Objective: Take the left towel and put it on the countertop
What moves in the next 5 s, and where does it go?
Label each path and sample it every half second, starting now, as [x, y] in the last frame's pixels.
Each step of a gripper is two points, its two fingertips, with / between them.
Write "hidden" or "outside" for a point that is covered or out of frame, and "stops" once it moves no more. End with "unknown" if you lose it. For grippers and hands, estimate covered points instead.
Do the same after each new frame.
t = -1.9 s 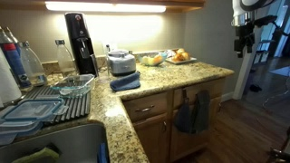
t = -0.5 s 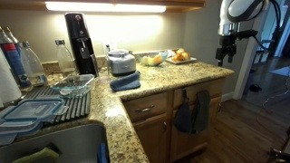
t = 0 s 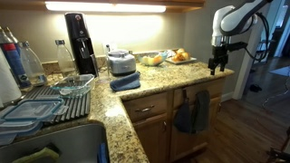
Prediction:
gripper: [222, 71]/[213, 75] [219, 74]/[210, 77] [217, 88]/[207, 91] [209, 98]/[199, 99] [208, 99]/[198, 101] [204, 108]/[194, 110] [202, 108]/[193, 111] [196, 105]/[187, 107] [194, 107]/[185, 110] [190, 107]/[183, 109] [187, 109]/[183, 110]

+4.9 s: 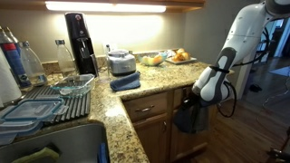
dark blue towel: [182, 118] [182, 120] [184, 119] [188, 121] [188, 115] [185, 99] [184, 84] [186, 79] [187, 74] stops
gripper: [187, 109]/[183, 110] [185, 111]/[184, 111] [188, 109]/[187, 110] [193, 110]/[191, 110] [193, 104]/[192, 104] [190, 89]/[189, 89] [189, 72]/[188, 72] [193, 59]/[192, 59] [192, 65]/[191, 65] [187, 68]/[181, 69] [190, 62]/[181, 65]

